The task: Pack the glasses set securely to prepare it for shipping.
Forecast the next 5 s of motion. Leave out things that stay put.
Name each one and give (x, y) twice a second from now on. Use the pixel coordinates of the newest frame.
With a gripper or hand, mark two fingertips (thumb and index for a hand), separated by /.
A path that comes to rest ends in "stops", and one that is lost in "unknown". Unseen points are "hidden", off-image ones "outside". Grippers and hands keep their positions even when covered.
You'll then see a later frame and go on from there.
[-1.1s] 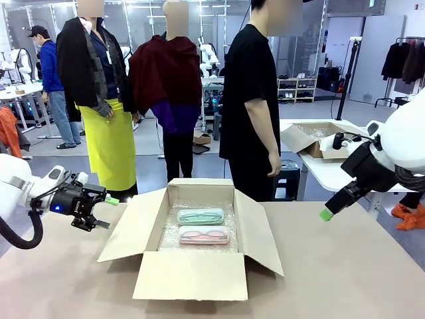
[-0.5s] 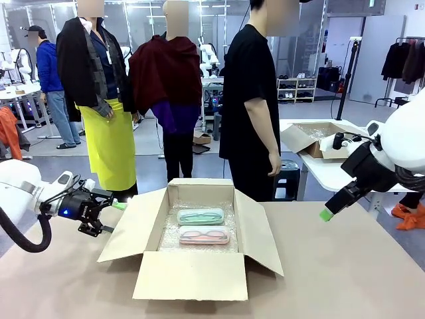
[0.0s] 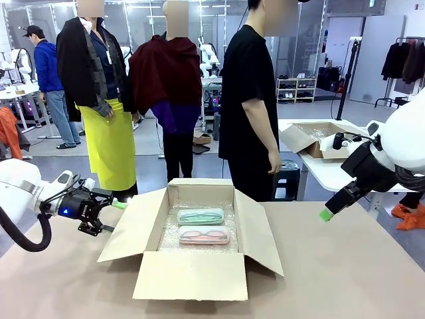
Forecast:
cardboard box holding glasses cases: (195, 237) (195, 237) (195, 237) (194, 237) (187, 237) (177, 238) (156, 240) (111, 242) (100, 238) stops
cardboard box with only bubble wrap: (322, 140) (322, 140) (322, 140) (320, 141) (319, 142) (317, 142) (315, 143) (311, 144) (307, 142) (278, 165) (243, 195)
green glasses case: (201, 217) (201, 217) (201, 217) (201, 217) (196, 217) (187, 217) (171, 218) (131, 221) (120, 218) stops
pink glasses case: (204, 235) (204, 235) (204, 235) (204, 235) (198, 235) (189, 236) (173, 237) (129, 241) (118, 236) stops
hand on the left: (280, 169)/(273, 173) (290, 143)/(289, 150) (290, 144)/(288, 151) (290, 149)/(287, 155) (290, 149)/(286, 156) (291, 143)/(287, 151) (290, 139)/(287, 148) (286, 142)/(285, 152) (273, 140)/(273, 152) (238, 146)/(235, 155) (198, 155)/(192, 159)
hand on the right: outside outside outside outside (289, 118)/(295, 115) (303, 123)/(311, 119) (314, 125)/(322, 121) (310, 123)/(317, 120) (308, 125)/(317, 122) (290, 142)/(303, 142) (266, 164)/(285, 167)
robot's left gripper: (125, 209)/(116, 230) (125, 212)/(116, 234) (126, 215)/(122, 236) (129, 215)/(128, 230) (125, 217)/(125, 219) (123, 215)/(123, 216) (90, 220)/(90, 221) (36, 219)/(36, 220) (27, 213)/(27, 214) (27, 212)/(28, 218) (19, 198)/(20, 220)

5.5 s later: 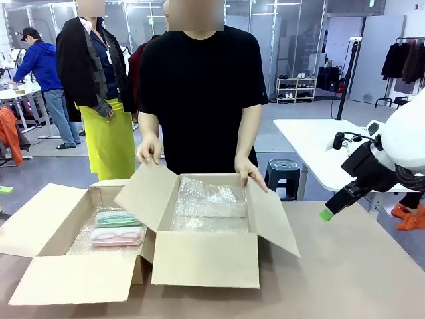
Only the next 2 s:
cardboard box with only bubble wrap: (207, 225) (212, 230) (216, 234) (218, 237) (218, 237)
hand on the left: (157, 163)/(148, 163) (170, 164)/(164, 167) (183, 165)/(179, 170) (189, 171)/(185, 178) (183, 184)/(178, 190)
hand on the right: (243, 185)/(266, 191) (257, 183)/(276, 189) (272, 181)/(285, 186) (278, 180)/(287, 185) (272, 182)/(276, 186)
robot's left gripper: (11, 193)/(11, 217) outside (27, 177)/(20, 191) (66, 191)/(50, 190) (69, 212)/(54, 203)

